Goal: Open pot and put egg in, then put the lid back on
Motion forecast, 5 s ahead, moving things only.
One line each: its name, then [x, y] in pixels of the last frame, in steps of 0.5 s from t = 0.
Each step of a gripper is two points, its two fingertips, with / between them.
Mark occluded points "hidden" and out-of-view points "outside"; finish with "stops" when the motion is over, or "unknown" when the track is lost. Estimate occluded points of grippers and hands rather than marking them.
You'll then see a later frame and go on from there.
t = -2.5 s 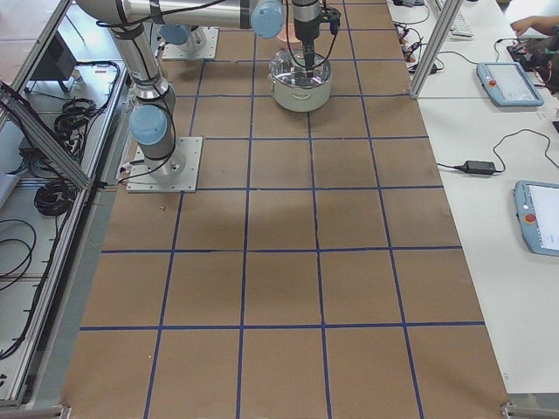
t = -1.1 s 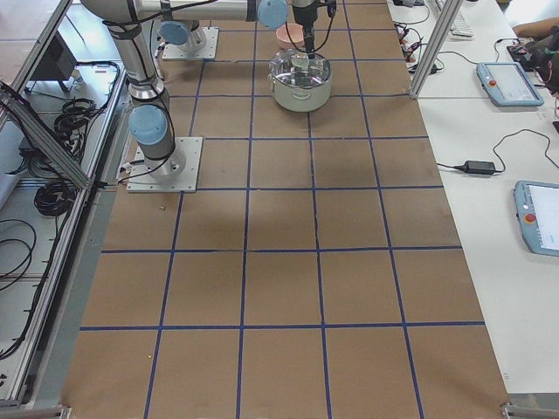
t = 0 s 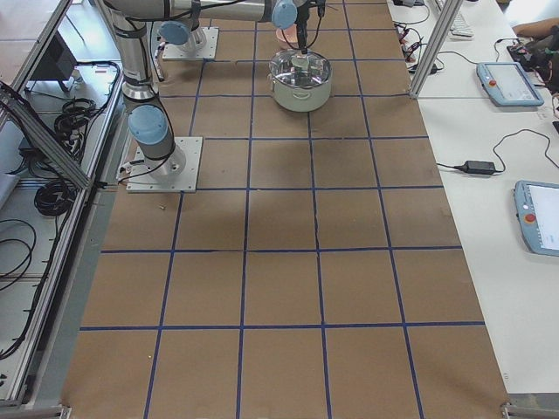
glass pot lid: [300, 67] [301, 67] [301, 67] [304, 68] [307, 68] [309, 73] [309, 77] [307, 78] stops
robot's left gripper: outside outside [292, 1]/[294, 11] [293, 14]/[295, 25] [293, 19]/[295, 29] [292, 22]/[292, 33] [292, 24]/[291, 35] [291, 25]/[291, 35] stops
robot's right gripper: [303, 40]/[303, 55] [300, 45]/[300, 60] [299, 49]/[299, 62] [301, 51]/[302, 59] [309, 49]/[310, 58] [317, 60]/[317, 69] [311, 61]/[312, 70] [309, 62]/[309, 72] stops

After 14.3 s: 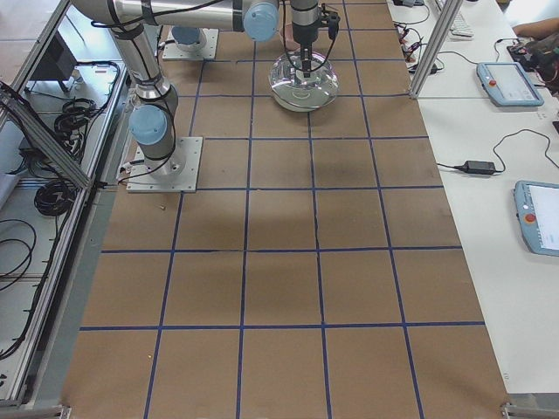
robot's left gripper: [297, 35]/[297, 41] [299, 34]/[299, 41] [299, 35]/[299, 41] [299, 33]/[300, 41] [299, 33]/[300, 41] [299, 35]/[299, 43] [299, 37]/[300, 43] [299, 37]/[300, 42] [300, 36]/[300, 42] [298, 30]/[298, 36] [293, 17]/[293, 22]

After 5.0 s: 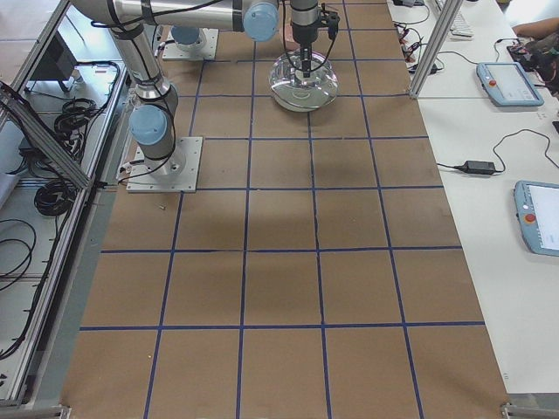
glass pot lid: [304, 80] [305, 84] [306, 87] [307, 92] [307, 88] [306, 77] [304, 66] [301, 53] [300, 52] [300, 59] [300, 65]
robot's left gripper: [293, 17]/[293, 22] [298, 23]/[298, 29] [304, 49]/[305, 55] [303, 64]/[304, 71] [302, 32]/[303, 45] outside outside stops
robot's right gripper: [307, 66]/[307, 76] [307, 66]/[307, 76] [308, 68]/[308, 78] [310, 76]/[311, 86] [311, 76]/[311, 87] [310, 70]/[311, 80] [305, 46]/[305, 56] [300, 34]/[300, 44] [297, 44]/[297, 53] [299, 49]/[299, 58] [300, 49]/[300, 58]

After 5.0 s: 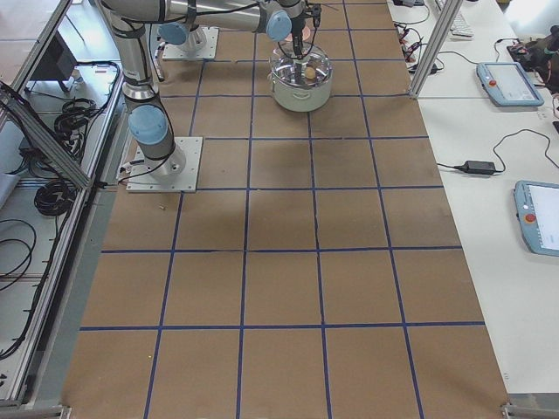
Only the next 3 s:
robot's right gripper: [299, 50]/[299, 58] [301, 45]/[302, 58] [315, 43]/[316, 60] [317, 45]/[317, 63] [309, 53]/[309, 69] [304, 56]/[306, 72] [303, 54]/[307, 69]

